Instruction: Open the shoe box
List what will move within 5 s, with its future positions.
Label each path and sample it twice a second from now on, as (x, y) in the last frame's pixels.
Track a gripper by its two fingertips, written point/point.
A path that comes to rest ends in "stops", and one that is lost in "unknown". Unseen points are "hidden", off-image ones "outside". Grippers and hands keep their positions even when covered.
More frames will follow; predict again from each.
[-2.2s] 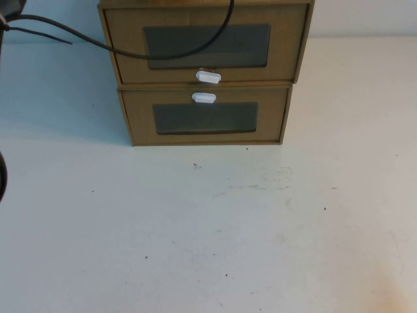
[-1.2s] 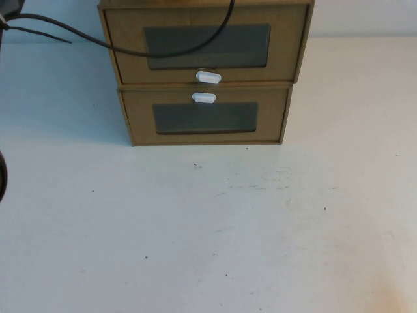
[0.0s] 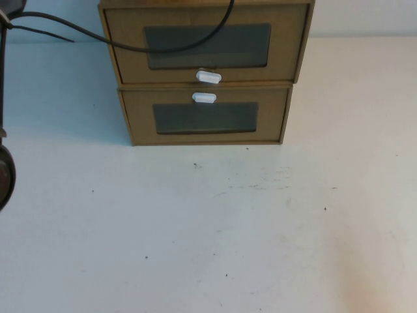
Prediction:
brown cardboard shoe box: (205, 115) (205, 115) (206, 115) (207, 117) (207, 120) (208, 124) stops
right gripper: outside outside (337, 187)/(340, 200) (250, 126)/(246, 143) (218, 98)/(213, 120) (213, 92)/(208, 115) (218, 82)/(211, 102) (212, 76)/(207, 96) (213, 75)/(207, 93) (212, 77)/(208, 91) (210, 77)/(207, 88)

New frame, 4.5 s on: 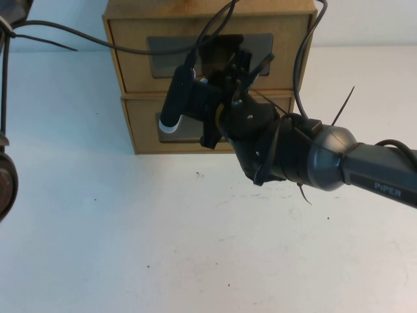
brown cardboard shoe box drawer: (209, 51) (209, 50) (208, 50) (209, 50) (212, 54) (219, 61) (226, 74) (231, 89) (233, 109) (234, 127) (235, 129)
brown cardboard shoe box: (208, 124) (208, 124) (208, 124) (208, 124) (209, 125) (214, 129) (217, 130) (217, 128) hidden hidden hidden
right gripper: (212, 77)/(208, 91) (210, 77)/(207, 88) (209, 77)/(207, 86) (209, 78)/(207, 86) (212, 83)/(210, 91) (221, 92)/(218, 100) (228, 114)/(226, 122) (233, 146)/(230, 155) (233, 187)/(230, 195) (235, 225)/(231, 233) (249, 236)/(239, 246)

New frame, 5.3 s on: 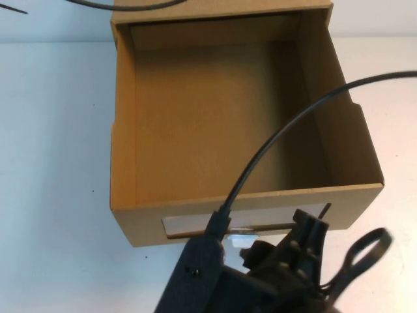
left gripper: outside outside outside outside outside (15, 267)/(26, 271) (24, 275)/(35, 279) (30, 280)/(40, 284) stops
right gripper: (257, 243)/(244, 254) (359, 156)/(358, 166) outside outside outside outside outside outside outside outside outside

